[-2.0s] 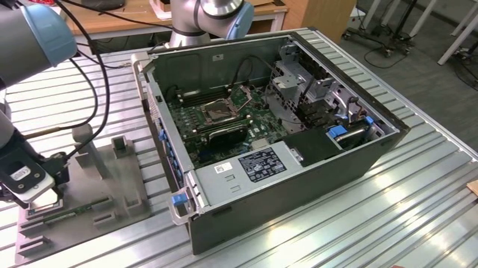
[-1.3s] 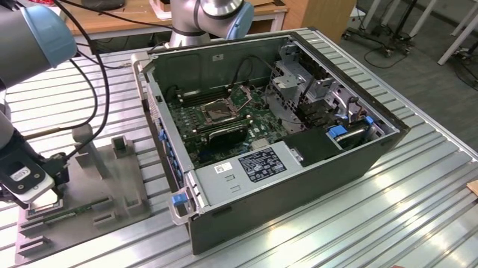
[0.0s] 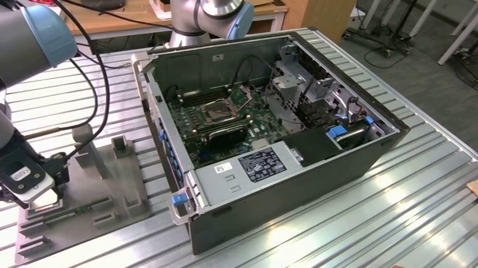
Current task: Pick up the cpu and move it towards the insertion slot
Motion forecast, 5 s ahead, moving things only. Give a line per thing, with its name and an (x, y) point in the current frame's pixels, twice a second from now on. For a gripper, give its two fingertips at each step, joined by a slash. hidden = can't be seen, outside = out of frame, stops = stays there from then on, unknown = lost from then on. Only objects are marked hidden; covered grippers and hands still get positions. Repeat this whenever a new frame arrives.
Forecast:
silver square CPU: (43, 199) (43, 199) (43, 199) (43, 199) (43, 199) (43, 199) (43, 199) (41, 197) (39, 195) (37, 193) (34, 190)
robot gripper: (25, 208)/(61, 197) (25, 208)/(61, 197) (25, 208)/(61, 197) (26, 208)/(61, 197) (27, 208)/(60, 197) (27, 208)/(60, 197) (27, 208)/(60, 197) (25, 206)/(58, 195) (23, 204)/(56, 193) (21, 201)/(54, 191) (18, 199)/(52, 188)

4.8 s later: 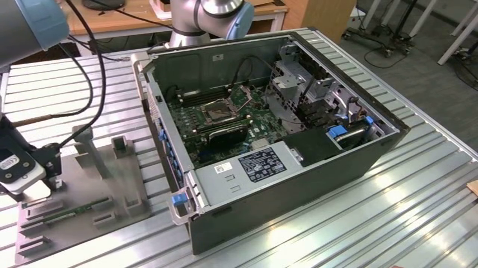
silver square CPU: (36, 191) (31, 188) (27, 184) (23, 180) (19, 177) (16, 174) (13, 171) stops
robot gripper: (19, 200)/(53, 190) (15, 197)/(49, 186) (10, 193)/(46, 183) (6, 189)/(42, 179) (3, 186)/(39, 176) (2, 183)/(36, 173) (0, 180)/(33, 170) stops

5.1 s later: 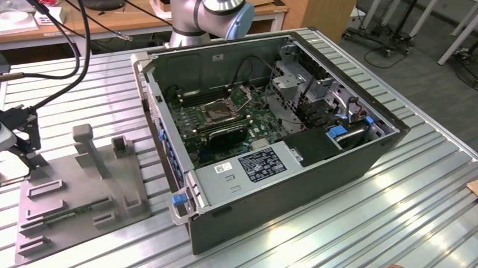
silver square CPU: (10, 169) (10, 168) (9, 168) (9, 167) (8, 166) (6, 164) (5, 163) (4, 162) stops
robot gripper: (0, 178)/(31, 168) (0, 177)/(31, 168) (0, 177)/(31, 167) (0, 176)/(31, 167) (0, 175)/(30, 166) (0, 174)/(28, 164) (0, 173)/(27, 163) (0, 172)/(26, 162) stops

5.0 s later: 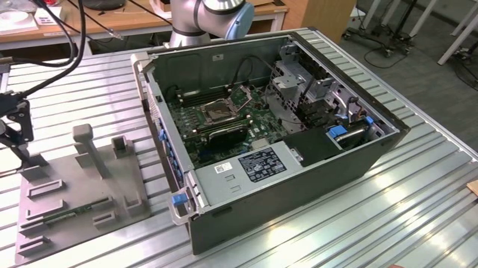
silver square CPU: (2, 160) (1, 158) (0, 156) (0, 156) (0, 155) (0, 154) (0, 151) (0, 150) stops
robot gripper: (0, 170)/(24, 160) (0, 168)/(22, 158) (0, 167)/(21, 157) (0, 166)/(20, 156) (0, 166)/(20, 156) (0, 165)/(19, 155) (0, 162)/(17, 153) (0, 161)/(15, 151) (0, 159)/(14, 149) stops

